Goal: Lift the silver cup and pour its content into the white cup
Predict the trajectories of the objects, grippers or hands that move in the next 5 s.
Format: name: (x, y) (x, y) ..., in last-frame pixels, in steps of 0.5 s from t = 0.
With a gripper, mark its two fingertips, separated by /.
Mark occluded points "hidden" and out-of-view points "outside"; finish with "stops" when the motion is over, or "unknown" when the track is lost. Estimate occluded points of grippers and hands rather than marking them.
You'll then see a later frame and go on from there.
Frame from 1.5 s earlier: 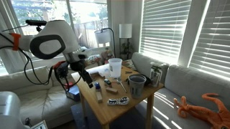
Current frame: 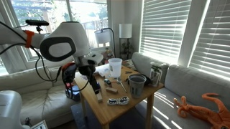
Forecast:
silver cup: (137, 86) (137, 86) (137, 86) (137, 86) (137, 86) (137, 86) (137, 86) (137, 86) (138, 85) (139, 75) (135, 69)
gripper: (97, 93)/(93, 85) (112, 93)/(108, 82) (121, 91)/(116, 80) (127, 98)/(122, 85) (135, 95)/(129, 82) (140, 92)/(134, 80) (141, 88)/(136, 77) (141, 89)/(138, 83) (143, 84)/(143, 84) (143, 71)/(143, 70) (139, 65)/(139, 64)

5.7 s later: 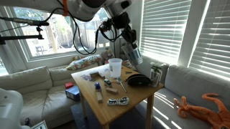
silver cup: (132, 54) (126, 47) (125, 47) (123, 47) (123, 48) (124, 49) (124, 49) (123, 50) (122, 50) (123, 48) (124, 47)
gripper: (136, 48)/(136, 48) (127, 39)/(127, 39) (127, 39)/(127, 39) (123, 40)/(123, 41) (122, 42)/(122, 42) (123, 42)/(123, 42) (123, 41)/(123, 42) (121, 44)/(121, 44) (120, 43)/(120, 44) (120, 41)/(120, 42) (121, 40)/(121, 40)

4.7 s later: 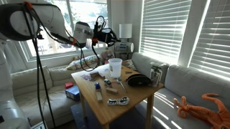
silver cup: (124, 47) (125, 47) (125, 47) (123, 49) (121, 51) (121, 58) (122, 68) (121, 73) (122, 76) (124, 82) (127, 86)
gripper: (121, 41)/(121, 41) (121, 39)/(121, 40) (122, 41)/(122, 41) (122, 42)/(122, 42) (121, 42)/(121, 42) (123, 50)/(122, 50) (126, 62)/(126, 62) (125, 67)/(125, 67) (126, 69)/(125, 69) (129, 77)/(128, 77) (132, 82)/(132, 82)

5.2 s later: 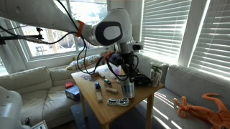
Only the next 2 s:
gripper: (132, 82)/(132, 82) (132, 86)/(130, 84) (138, 88)/(131, 83) (138, 80)/(129, 72) (130, 66)/(122, 60)

